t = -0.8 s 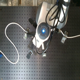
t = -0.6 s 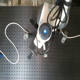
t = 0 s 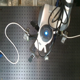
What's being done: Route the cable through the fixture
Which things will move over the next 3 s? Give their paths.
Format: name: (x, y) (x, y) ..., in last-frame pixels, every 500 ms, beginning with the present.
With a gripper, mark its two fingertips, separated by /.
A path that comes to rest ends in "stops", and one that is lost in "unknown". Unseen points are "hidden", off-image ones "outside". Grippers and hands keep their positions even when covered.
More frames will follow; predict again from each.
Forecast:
robot's right gripper: (44, 37)/(44, 37) (45, 38)/(45, 37) (44, 37)/(45, 37) (44, 37)/(45, 37) (43, 35)/(43, 35) (42, 34)/(43, 35) (43, 33)/(44, 33)

